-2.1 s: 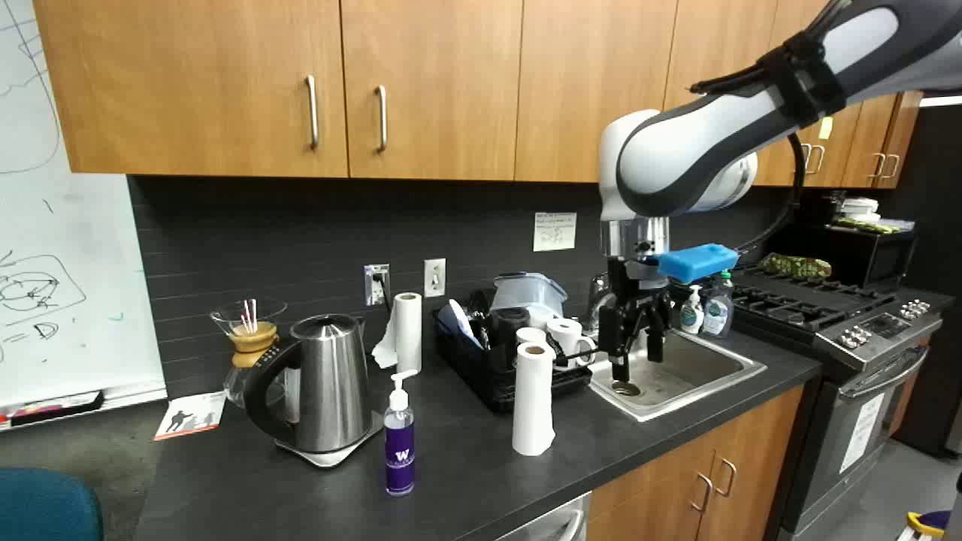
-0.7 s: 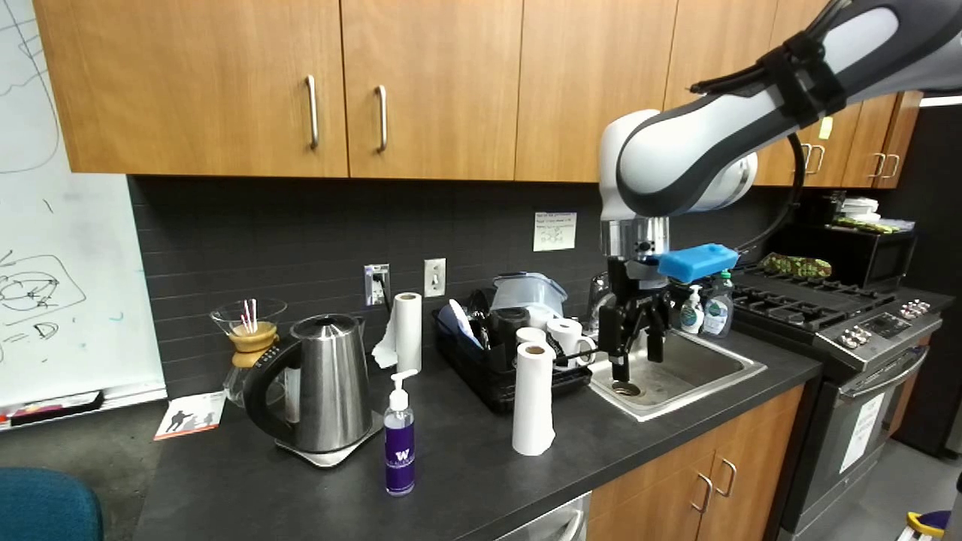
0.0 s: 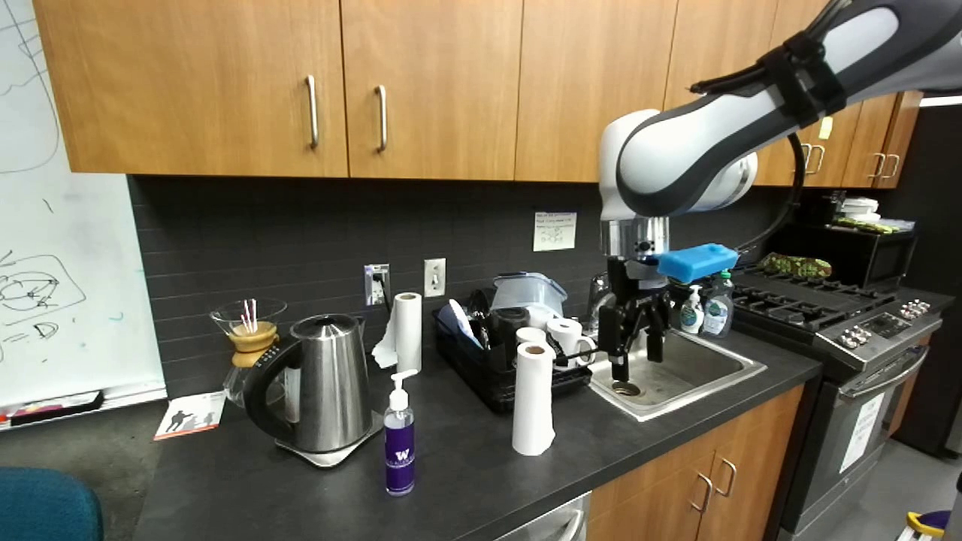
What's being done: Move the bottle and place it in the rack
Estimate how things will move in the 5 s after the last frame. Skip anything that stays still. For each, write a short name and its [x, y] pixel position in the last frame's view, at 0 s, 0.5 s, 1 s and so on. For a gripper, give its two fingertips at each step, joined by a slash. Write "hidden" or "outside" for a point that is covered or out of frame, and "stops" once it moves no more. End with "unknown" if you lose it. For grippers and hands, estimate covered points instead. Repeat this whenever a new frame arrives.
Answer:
gripper: [652, 363]/[621, 381] [619, 340]/[587, 358] [560, 322]/[528, 344] [504, 323]/[472, 349] [462, 317]/[433, 348] [452, 296]/[432, 323] [440, 307]/[427, 332] [426, 323]/[423, 347] [417, 339]/[417, 363] [401, 371]/[396, 397] [395, 385]/[391, 399]

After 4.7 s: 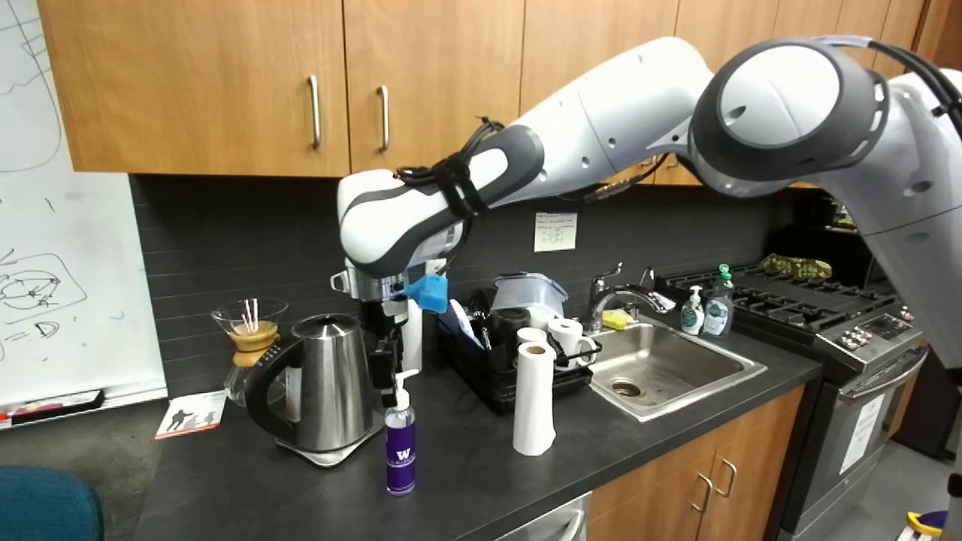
purple-labelled pump bottle: [400, 439] [401, 433] [417, 405] [435, 375] [454, 344] [494, 317] [508, 314] [512, 320] [506, 325] stops
gripper: [397, 381]/[392, 404] [396, 385]/[393, 393] [399, 374]/[395, 381] [409, 338]/[405, 345] [450, 301]/[446, 307] [492, 276]/[487, 281] [514, 269]/[509, 274] [510, 286]/[505, 291] [503, 289]/[498, 294] [501, 282]/[496, 286] [500, 282]/[494, 287]

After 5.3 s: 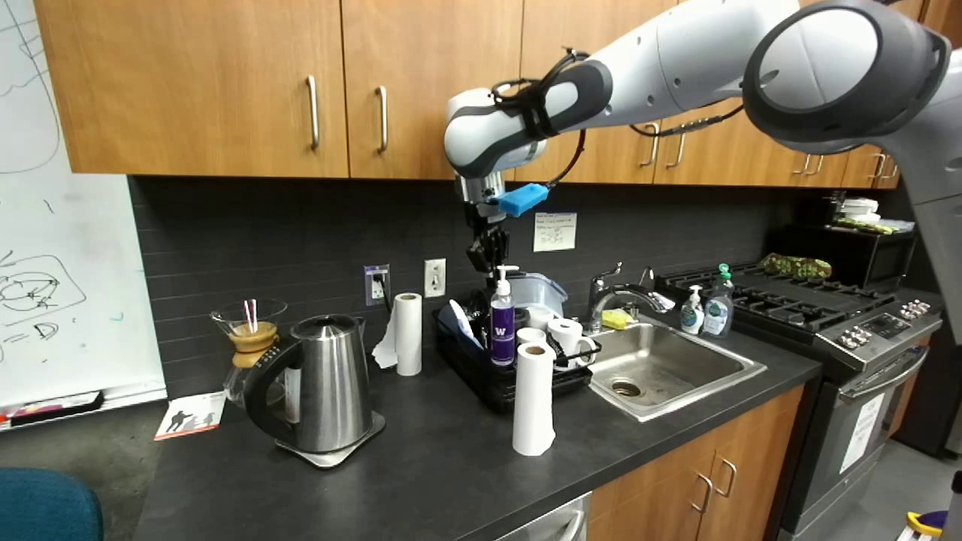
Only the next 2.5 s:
purple-labelled pump bottle: [504, 320] [514, 339] stops
gripper: [499, 282]/[494, 287] [504, 276]/[491, 288] [506, 270]/[486, 287] [503, 271]/[481, 287] [517, 268]/[489, 281] [536, 283]/[505, 299]

